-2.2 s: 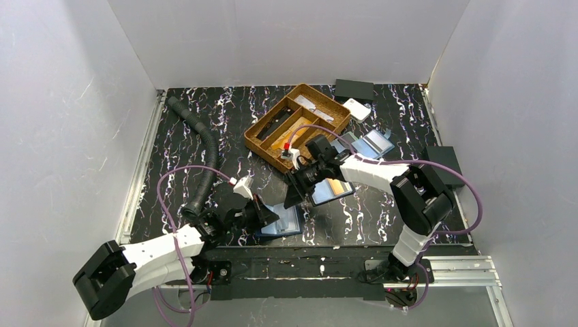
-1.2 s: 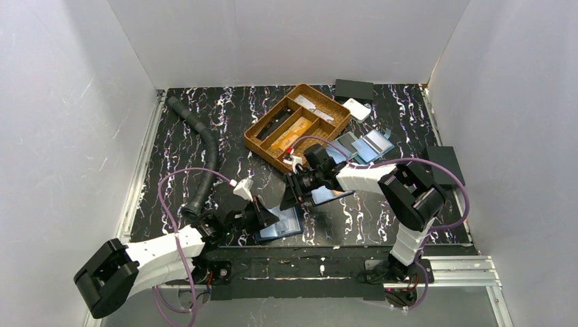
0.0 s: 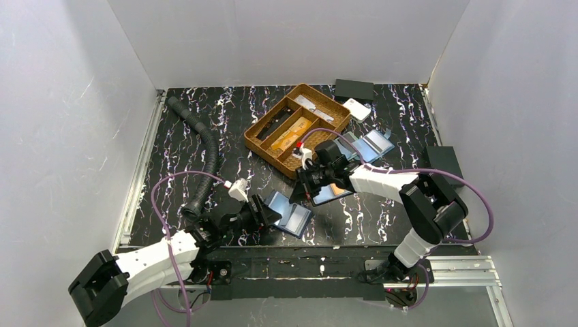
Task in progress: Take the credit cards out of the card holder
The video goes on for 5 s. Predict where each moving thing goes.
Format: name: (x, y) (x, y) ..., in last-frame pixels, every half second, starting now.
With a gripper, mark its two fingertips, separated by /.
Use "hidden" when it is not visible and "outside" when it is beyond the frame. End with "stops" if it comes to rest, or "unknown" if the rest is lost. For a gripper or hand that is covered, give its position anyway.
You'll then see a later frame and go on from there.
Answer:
robot's right gripper: (289, 201)/(289, 201) (288, 201)/(288, 201) (272, 202)/(274, 202) (266, 206)/(273, 205) (277, 199)/(280, 192) (300, 210)/(302, 208) (296, 205)/(299, 205) (296, 207)/(301, 207) (295, 208)/(298, 207) stops

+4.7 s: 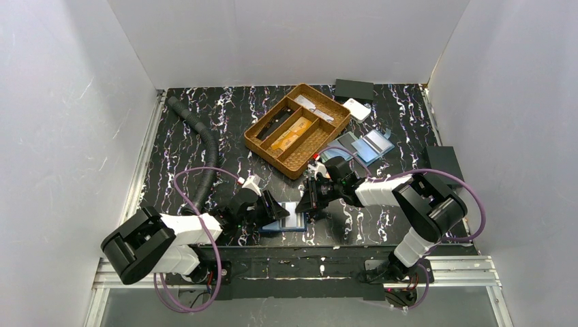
robot's right gripper: (296, 210)/(296, 210) (297, 203)/(300, 203) (298, 203)/(300, 203) (298, 206)/(301, 206) (300, 207)/(303, 207) (300, 207)/(303, 207) (300, 206)/(303, 207) (300, 207)/(302, 207) (300, 205)/(301, 205) (300, 204)/(302, 204) (301, 206)/(306, 201)

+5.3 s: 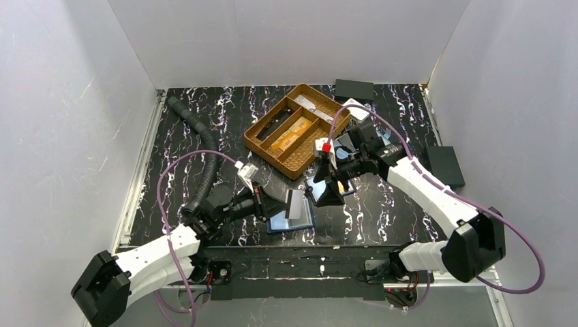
grey credit card with black stripe: (294, 204) (305, 206) (313, 210) (326, 194) (339, 172) (346, 165) (344, 169) (339, 176) (329, 185) (316, 196) (314, 200)
robot's left gripper: (288, 205)/(289, 205) (307, 209)/(307, 210) (308, 206)/(311, 208) (284, 200)/(291, 191) (304, 189)/(306, 171) (319, 183)/(321, 166) (334, 178)/(334, 168) (340, 173)/(340, 172) (325, 182)/(326, 182) (311, 200)/(312, 200) (317, 200)/(317, 201)
robot's right gripper: (315, 204)/(313, 182) (320, 211)/(317, 194) (320, 207)/(320, 207) (337, 174)/(337, 174) (349, 153)/(349, 153) (349, 164)/(349, 164) (347, 178)/(347, 178) (347, 180)/(347, 180) (353, 203)/(347, 184) (326, 195)/(325, 167) (321, 205)/(320, 189)

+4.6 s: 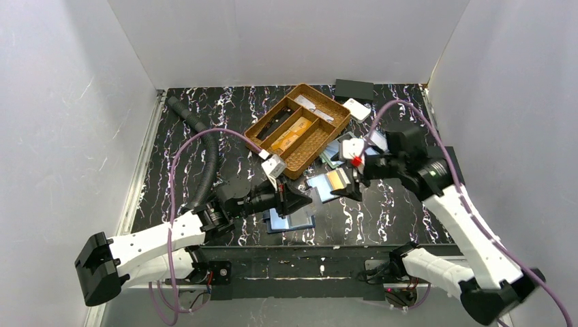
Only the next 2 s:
robot's left gripper: (312, 198)/(312, 199) (316, 200)/(316, 201) (318, 199)/(320, 203) (289, 196)/(301, 211) (302, 200)/(311, 205)
robot's right gripper: (329, 192)/(329, 162) (322, 206)/(320, 187) (320, 199)/(320, 199) (322, 191)/(322, 191) (323, 190)/(323, 190)

